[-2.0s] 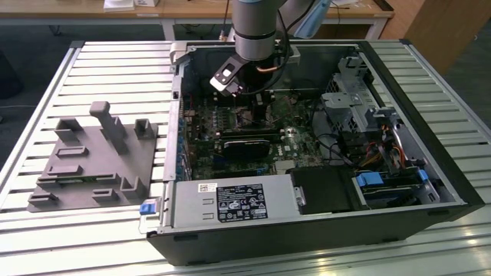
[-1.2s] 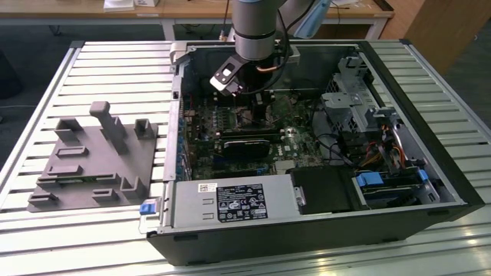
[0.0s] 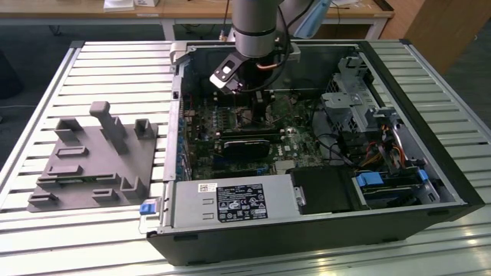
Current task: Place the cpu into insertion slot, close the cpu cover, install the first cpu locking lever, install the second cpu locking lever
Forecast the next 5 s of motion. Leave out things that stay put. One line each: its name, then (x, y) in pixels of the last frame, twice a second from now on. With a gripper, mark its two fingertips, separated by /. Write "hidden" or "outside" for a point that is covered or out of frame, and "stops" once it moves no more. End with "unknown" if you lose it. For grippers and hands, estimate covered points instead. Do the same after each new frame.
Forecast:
gripper: (256, 127)/(252, 112) (256, 125)/(253, 110) (256, 124)/(254, 115) (255, 122)/(254, 117) (255, 119)/(255, 119) (255, 118)/(255, 118) (255, 118)/(255, 118) (255, 117)/(255, 116) (255, 115)/(255, 115) stops

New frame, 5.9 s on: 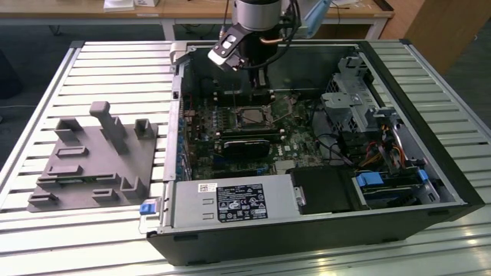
gripper: (256, 105)/(256, 105) (257, 103)/(257, 103) (257, 104)/(257, 104) (263, 103)/(263, 103) (272, 103)/(272, 103) (276, 104)/(276, 103) (279, 104)/(279, 104) (281, 104)/(281, 104) (283, 104)/(283, 104) stops

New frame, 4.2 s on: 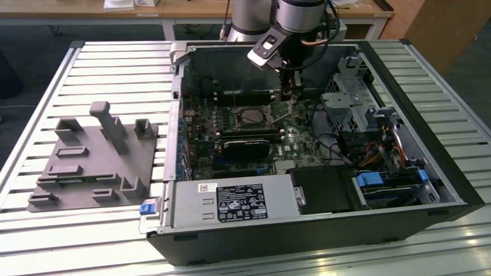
gripper: (284, 104)/(284, 104) (286, 104)/(286, 104) (288, 104)/(288, 104) (290, 103)/(290, 103) (292, 104)/(292, 103) (294, 104)/(294, 104) (295, 104)/(295, 104) stops

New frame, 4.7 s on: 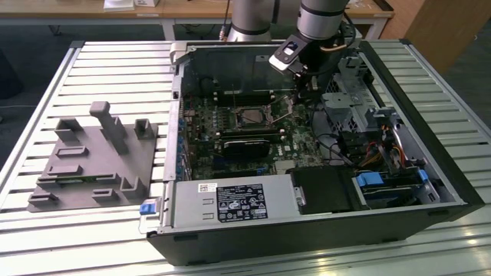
metal CPU cover: (281, 109) (280, 108) (279, 108) (277, 106) (275, 105) (272, 105) (269, 105) (262, 107) (256, 110) (253, 113) (252, 116)
gripper: (298, 107)/(298, 106) (297, 107)/(297, 107) (293, 107)/(293, 107) (288, 108)/(288, 108) (285, 108)/(285, 108) (281, 108)/(281, 108) (278, 108)/(278, 108) (275, 109)/(275, 109) (271, 109)/(271, 109) (268, 110)/(268, 109) (266, 110)/(266, 110)

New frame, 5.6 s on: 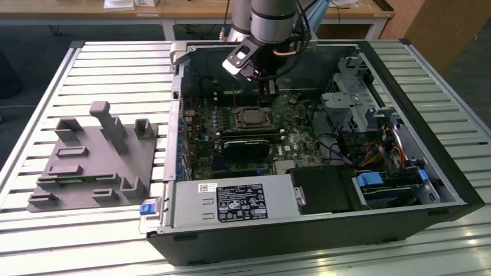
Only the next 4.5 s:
gripper: (263, 111)/(263, 110) (258, 111)/(258, 111) (255, 111)/(255, 111) (253, 111)/(253, 111) (253, 112)/(253, 111) (253, 109)/(253, 109) (254, 103)/(254, 103) stops

